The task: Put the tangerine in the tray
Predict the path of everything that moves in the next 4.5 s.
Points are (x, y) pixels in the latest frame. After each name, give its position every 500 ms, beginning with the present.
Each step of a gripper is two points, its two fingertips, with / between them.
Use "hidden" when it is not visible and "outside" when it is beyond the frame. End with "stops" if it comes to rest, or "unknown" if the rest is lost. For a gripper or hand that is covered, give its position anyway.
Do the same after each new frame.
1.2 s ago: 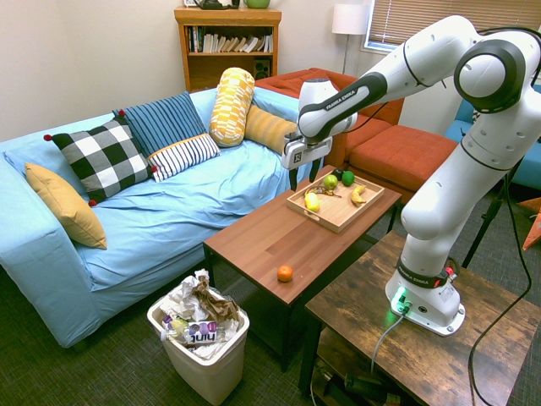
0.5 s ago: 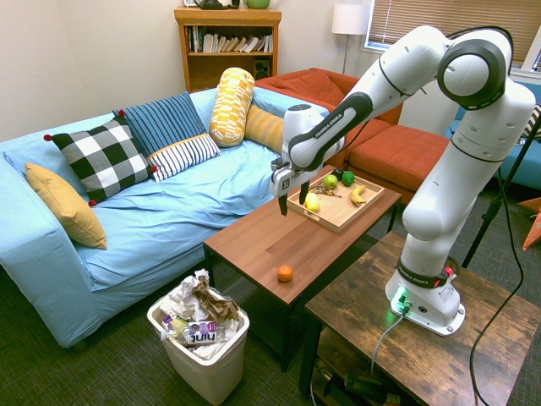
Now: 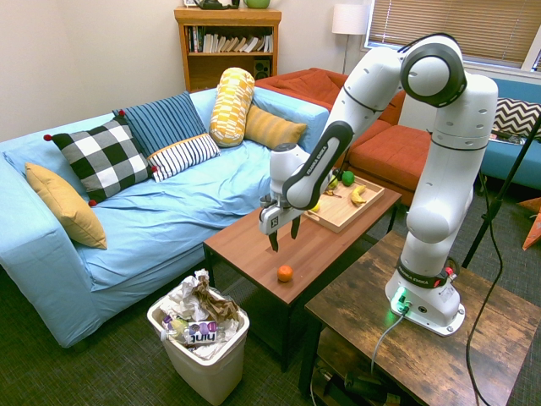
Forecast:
orange tangerine: (285, 273) (285, 273) (285, 273) (286, 272) (283, 256) (305, 213) (338, 183) (345, 188) (338, 197) (337, 202)
robot gripper: (276, 251)/(294, 239) (278, 271)/(295, 258) (278, 278)/(294, 266) (281, 279)/(292, 270) (278, 262)/(288, 253) (299, 218)/(310, 211) (332, 187)/(344, 181) (339, 191)/(351, 186) (333, 199)/(344, 196) (332, 205)/(342, 201)

